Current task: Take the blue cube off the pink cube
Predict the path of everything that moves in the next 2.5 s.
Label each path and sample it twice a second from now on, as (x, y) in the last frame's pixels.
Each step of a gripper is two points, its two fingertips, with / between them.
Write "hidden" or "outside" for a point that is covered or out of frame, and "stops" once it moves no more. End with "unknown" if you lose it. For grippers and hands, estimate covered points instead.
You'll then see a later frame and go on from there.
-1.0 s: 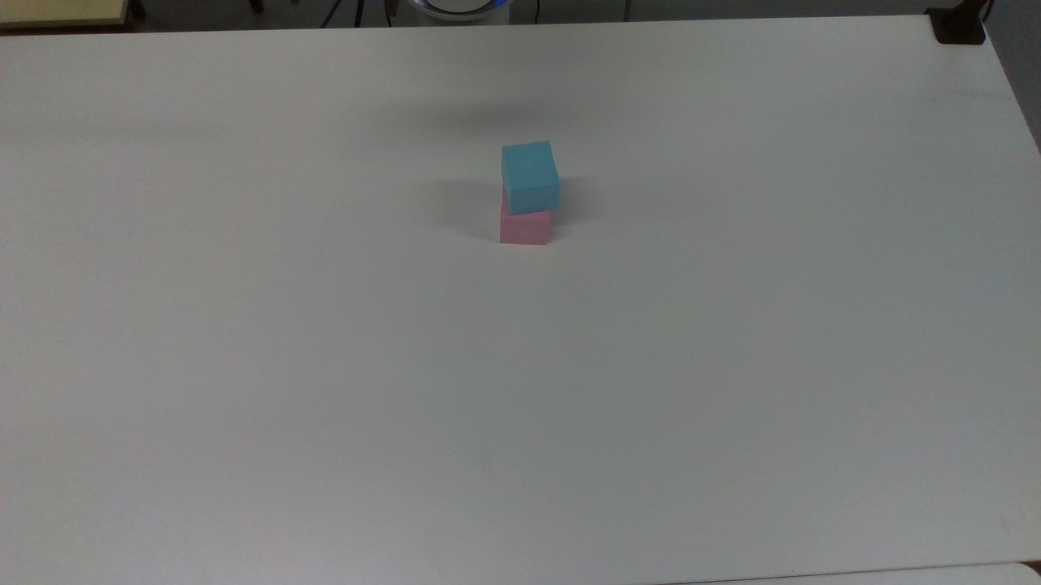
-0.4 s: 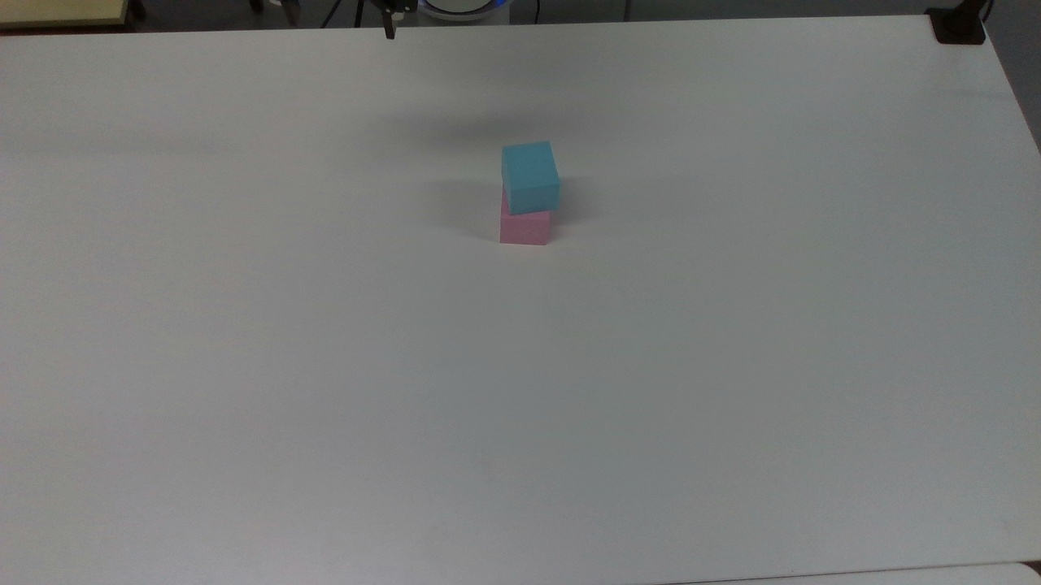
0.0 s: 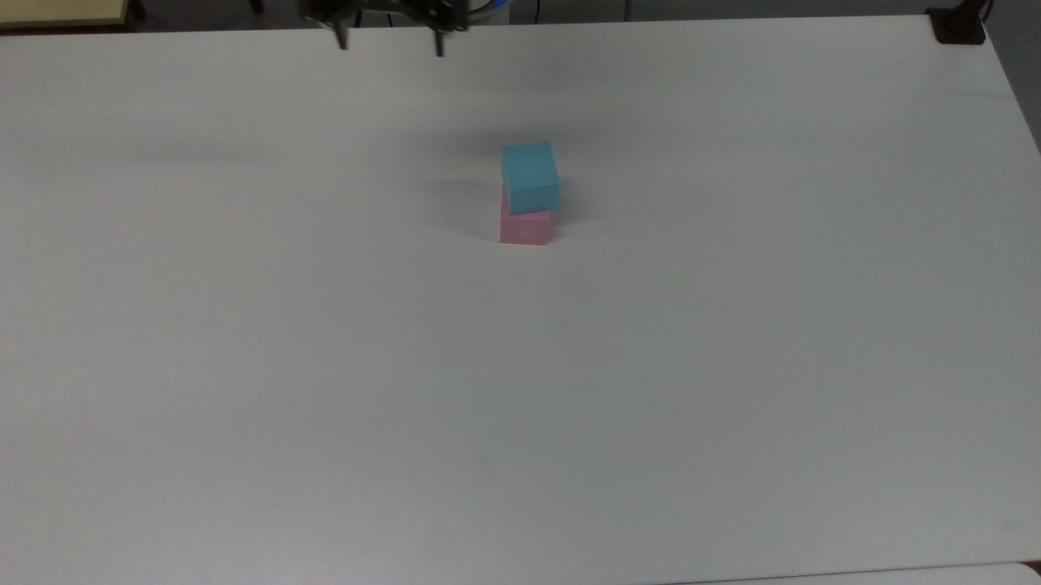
blue cube: (530, 177) (530, 177) (530, 177) (521, 176) (413, 244) (382, 300)
robot gripper: (343, 49)/(439, 55) (475, 130)/(562, 124) (502, 177)/(574, 169) (493, 177)/(553, 165) (382, 240)/(440, 241) (347, 292)/(416, 297)

